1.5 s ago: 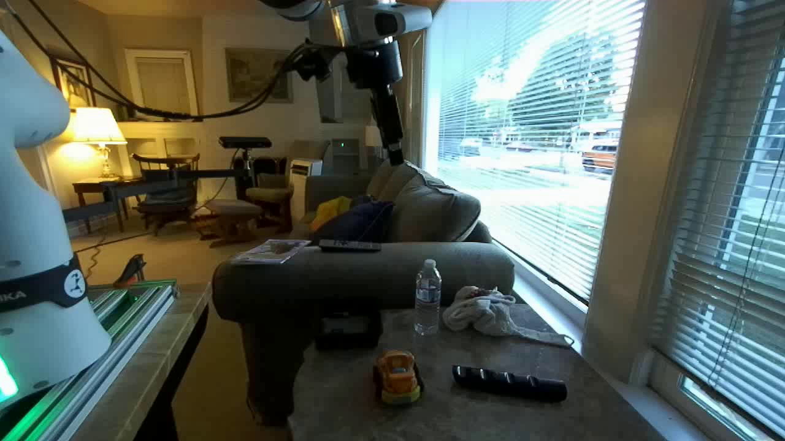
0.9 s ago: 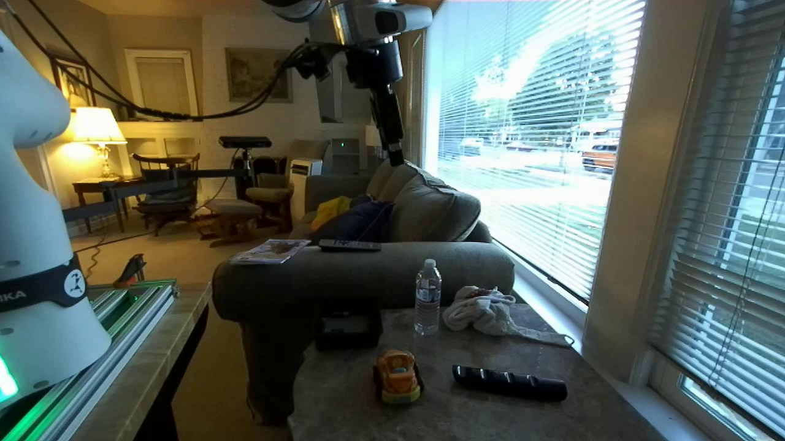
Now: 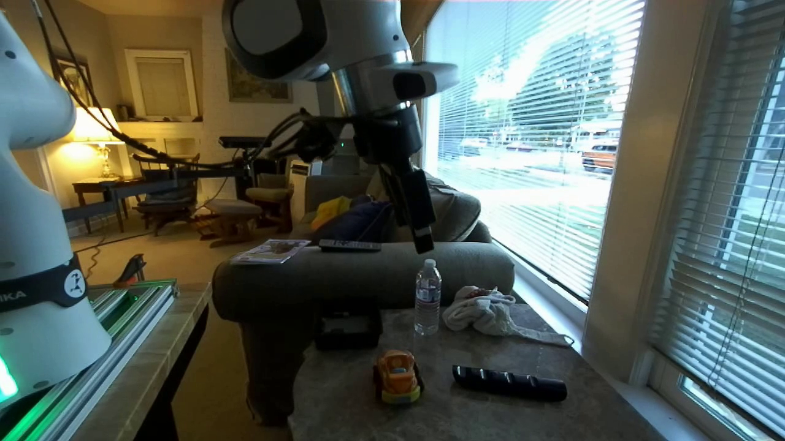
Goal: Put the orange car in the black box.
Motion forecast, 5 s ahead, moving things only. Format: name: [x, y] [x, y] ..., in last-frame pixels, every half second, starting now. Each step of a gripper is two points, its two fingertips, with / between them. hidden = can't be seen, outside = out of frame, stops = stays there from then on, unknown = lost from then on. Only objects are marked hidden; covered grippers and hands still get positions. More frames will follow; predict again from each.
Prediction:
gripper: [425, 250]/[407, 226] [431, 276]/[416, 246] [420, 288]/[405, 255] [413, 296]/[396, 263] [402, 346]/[375, 313] [438, 367]/[395, 347] [448, 345]/[407, 331] [443, 343]/[403, 331] [424, 344]/[383, 339] [413, 355]/[373, 355] [428, 363]/[387, 369]

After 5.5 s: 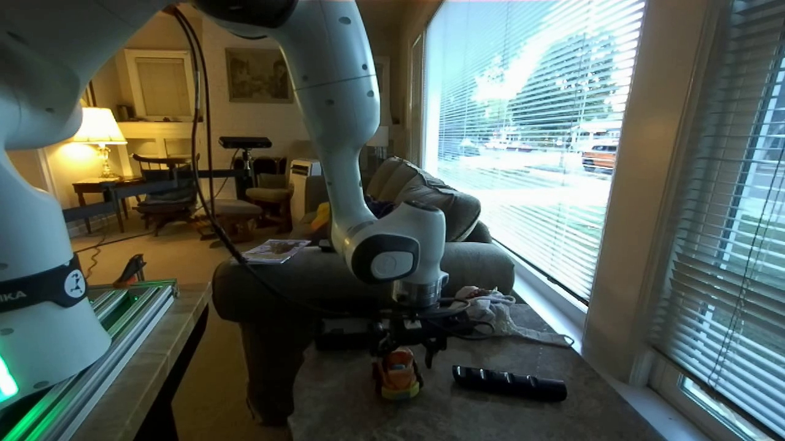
orange toy car: [397, 374] [397, 374] [398, 374] [401, 366] [400, 340] [398, 313] [395, 297] [391, 295] [391, 295] [385, 292] [375, 286]
gripper: [427, 365]/[386, 369] [419, 370]/[379, 371] [417, 374]/[383, 374] [416, 366]/[388, 366] [424, 337]/[397, 338] [417, 307]/[391, 307] [408, 299]/[384, 297] [405, 297]/[382, 294] [406, 297]/[382, 294] [400, 296]/[376, 293] [387, 287]/[366, 285]

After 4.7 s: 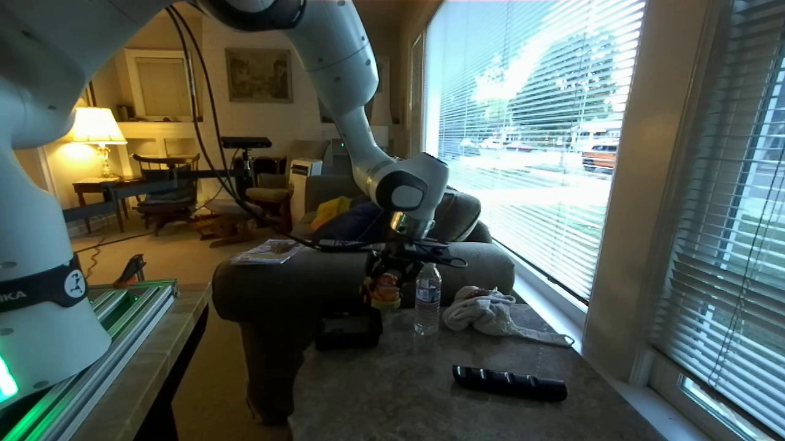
orange toy car: [383, 290] [370, 283] [355, 283] [345, 296] [351, 304] [357, 310] [356, 313] stops
gripper: [396, 293]/[374, 291] [384, 285]/[363, 282] [368, 287]/[348, 282] [359, 300]/[339, 292] [363, 312]/[344, 305] [373, 314]/[353, 309] [372, 314]/[352, 309] [377, 312]/[351, 306] [377, 302]/[350, 296] [378, 269]/[353, 263] [397, 242]/[370, 237]

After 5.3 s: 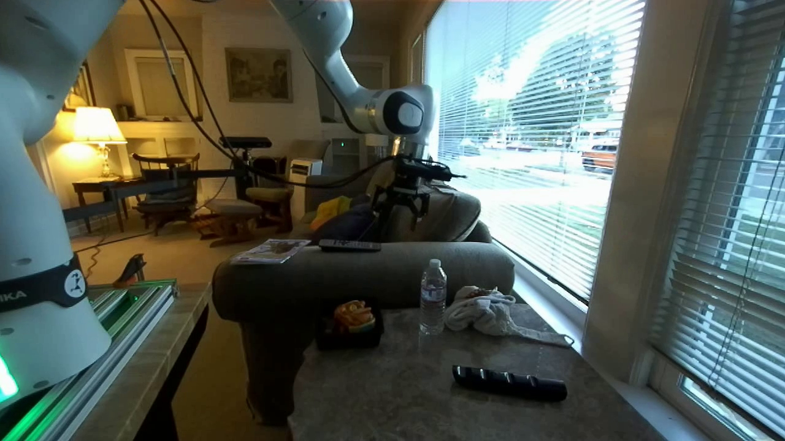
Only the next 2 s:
gripper: [413, 230]/[381, 227] [417, 220]/[383, 219] [417, 221]/[383, 221] [430, 220]/[394, 220] unknown

